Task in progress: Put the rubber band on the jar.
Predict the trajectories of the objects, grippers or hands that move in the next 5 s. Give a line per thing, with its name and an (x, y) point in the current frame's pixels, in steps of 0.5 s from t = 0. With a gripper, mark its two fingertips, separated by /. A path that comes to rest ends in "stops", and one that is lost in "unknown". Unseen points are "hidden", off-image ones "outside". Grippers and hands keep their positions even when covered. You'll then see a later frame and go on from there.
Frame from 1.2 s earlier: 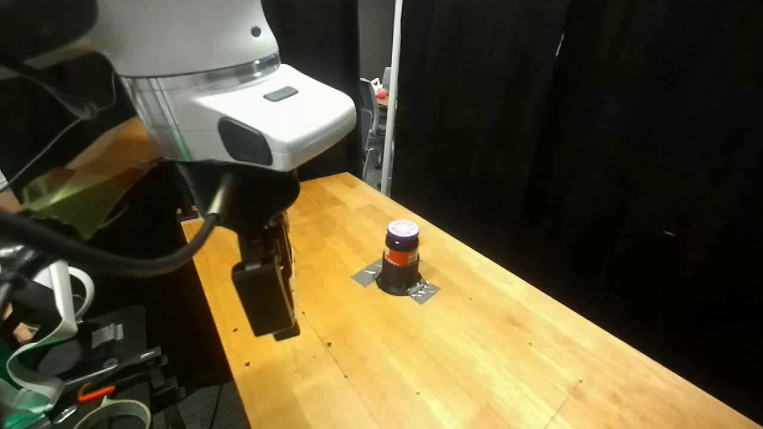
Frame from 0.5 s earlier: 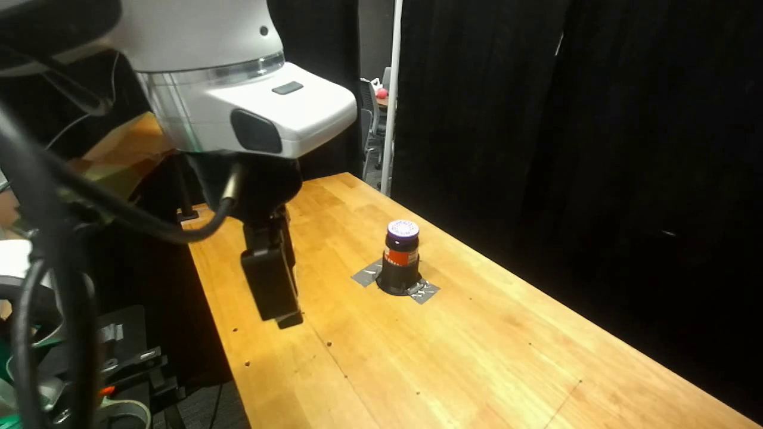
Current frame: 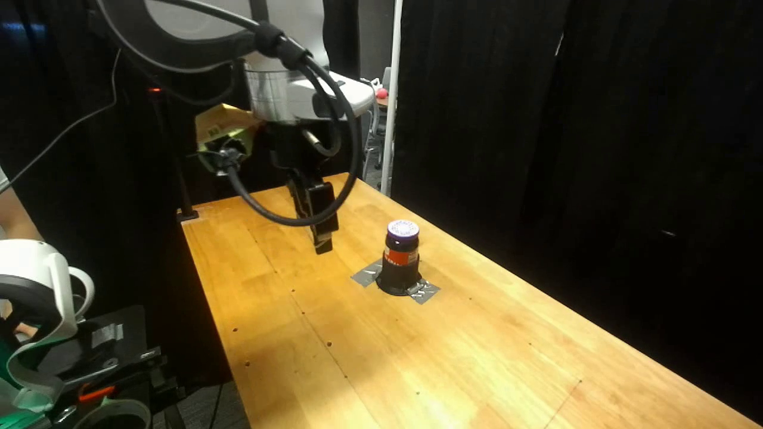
thin rubber band: (314, 234) (361, 220) (390, 220) (407, 224) (413, 234) (402, 241) (393, 247) (385, 252) (383, 254) (385, 254) (391, 253)
gripper: (323, 251)/(304, 220) (375, 232)/(350, 209) (403, 231)/(378, 209) (422, 235)/(397, 214) (429, 245)/(404, 224) (415, 253)/(390, 230) (409, 258)/(385, 233) (394, 271)/(369, 244) (395, 269)/(371, 243) (397, 271)/(375, 246) (405, 266)/(382, 244)

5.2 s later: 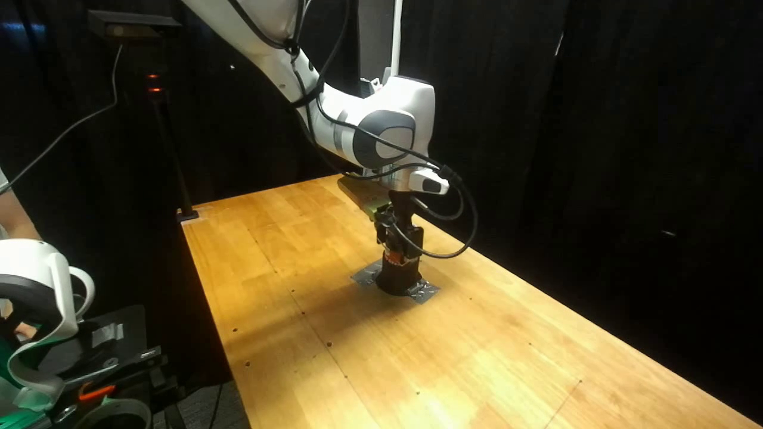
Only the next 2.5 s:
gripper: (403, 268)/(381, 245) (395, 275)/(373, 251) (386, 264)/(376, 254) (381, 258)/(378, 253) (372, 244)/(370, 239) (373, 245)/(371, 240)

